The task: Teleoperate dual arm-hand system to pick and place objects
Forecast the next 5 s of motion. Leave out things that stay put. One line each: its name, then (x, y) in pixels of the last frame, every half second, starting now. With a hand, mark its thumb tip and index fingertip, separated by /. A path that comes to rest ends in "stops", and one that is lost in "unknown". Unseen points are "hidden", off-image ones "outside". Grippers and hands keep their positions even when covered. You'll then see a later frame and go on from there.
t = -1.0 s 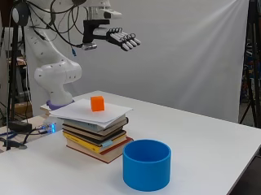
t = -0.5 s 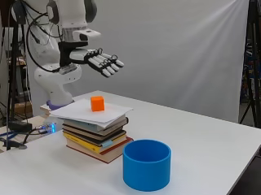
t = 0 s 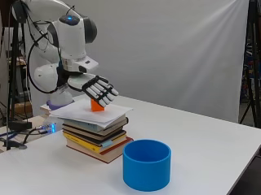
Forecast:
orange cube: (97, 104) (97, 104) (102, 96) (126, 65) (155, 74) (151, 129) (148, 144) (133, 130) (143, 121) (150, 134) (149, 143)
five-fingered robot hand: (101, 92)/(117, 94) (102, 93)/(117, 92) (100, 93)/(108, 93) (124, 61)/(133, 59) (152, 71)/(163, 69) (147, 124)/(159, 125) (145, 139)/(158, 141) (130, 126)/(141, 127) (140, 118)/(151, 117) (146, 130)/(159, 130) (151, 101)/(165, 101)

